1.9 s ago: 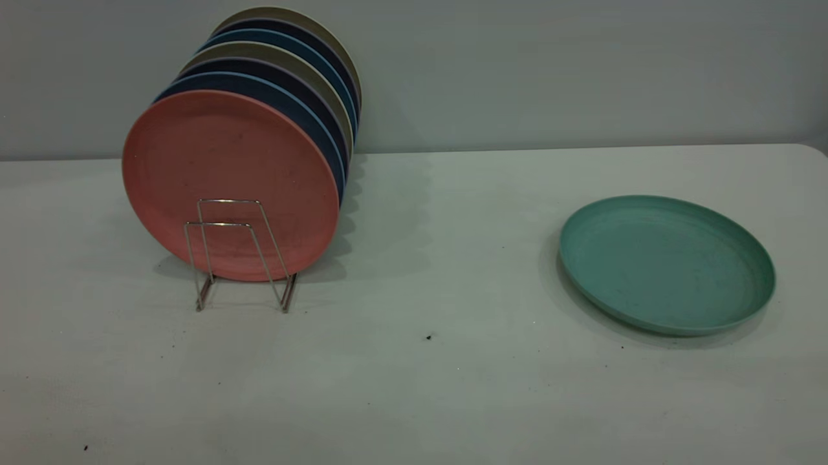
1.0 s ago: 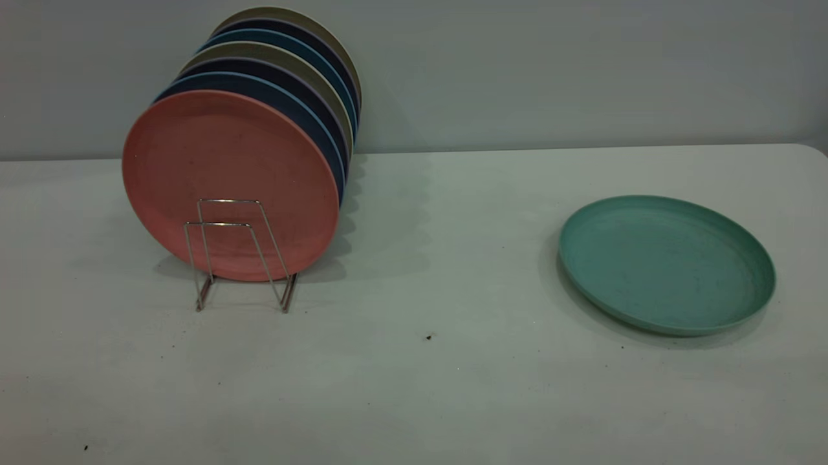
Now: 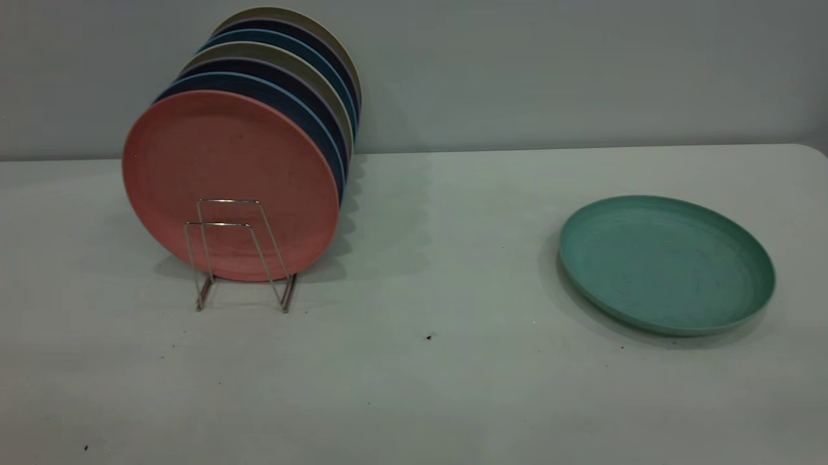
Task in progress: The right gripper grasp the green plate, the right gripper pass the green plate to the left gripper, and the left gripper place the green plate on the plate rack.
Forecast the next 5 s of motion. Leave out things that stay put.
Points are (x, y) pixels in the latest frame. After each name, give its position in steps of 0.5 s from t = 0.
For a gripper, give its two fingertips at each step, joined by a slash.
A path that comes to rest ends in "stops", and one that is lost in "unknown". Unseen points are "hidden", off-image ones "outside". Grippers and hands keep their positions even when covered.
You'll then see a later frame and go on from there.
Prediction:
green plate: (666, 265) (666, 265) (666, 265) (666, 265) (666, 265) (654, 264) (627, 257) (556, 228) (524, 204) (502, 194) (453, 174)
robot's left gripper: outside outside (57, 88)/(108, 80) (306, 179)/(350, 177) (346, 207)/(391, 202) (346, 203)/(391, 198) (345, 202)/(391, 197) (391, 225)/(439, 214) (391, 216)/(438, 204) (389, 197)/(432, 178) (415, 205)/(423, 201)
robot's right gripper: outside outside (767, 226)/(824, 230) (756, 206)/(801, 219) (771, 240)/(807, 257) (740, 254)/(770, 273) (710, 263)/(723, 269) (637, 217)/(638, 218) (602, 209)/(602, 209) (579, 185)/(579, 185) (566, 192)/(569, 195)

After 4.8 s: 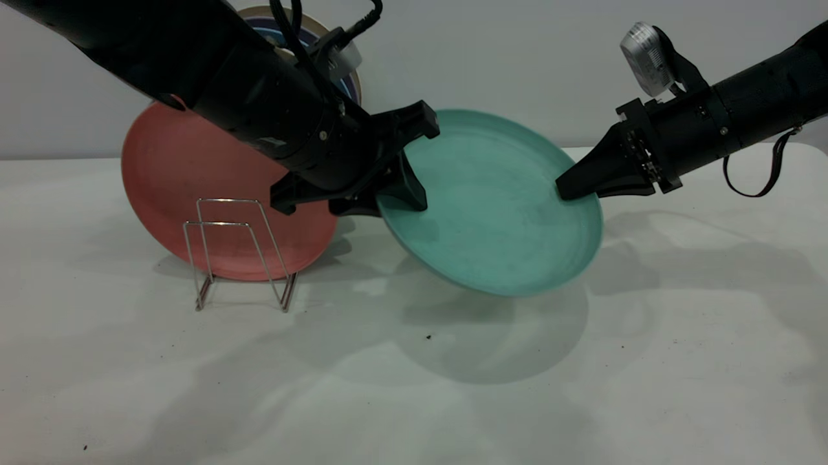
green plate: (489, 203) (399, 130) (309, 58) (229, 3) (201, 19) (173, 56) (155, 92) (173, 104) (178, 120) (186, 150) (198, 176)
red plate: (230, 186) (217, 183) (204, 180) (193, 178) (223, 183) (232, 185) stops
robot's left gripper: (404, 210)/(423, 201) (408, 191)/(416, 188) (336, 23)/(342, 27) outside outside outside outside/(141, 7) (150, 11)/(149, 20) (159, 38)/(158, 47) (169, 73)/(168, 81) (172, 70)/(168, 95)
robot's right gripper: (564, 188)/(565, 189) (568, 146)/(581, 164) outside outside outside outside outside outside outside outside outside

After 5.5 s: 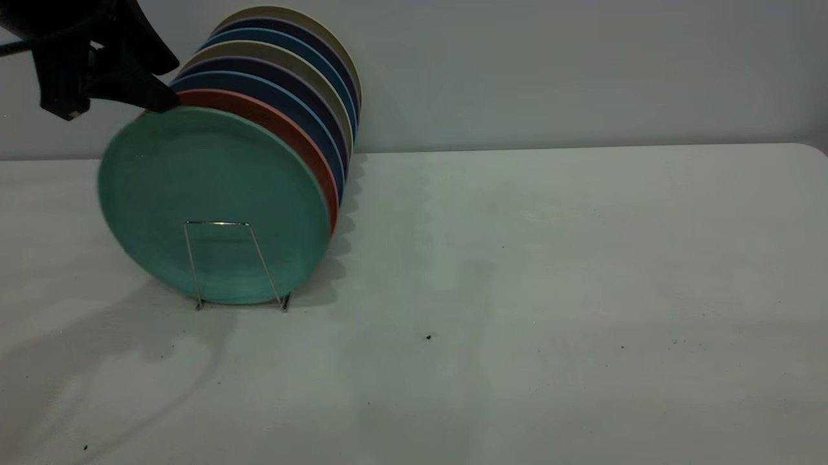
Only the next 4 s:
robot's left gripper: (171, 65)/(170, 101) (158, 33)/(164, 75) outside outside outside outside outside outside outside

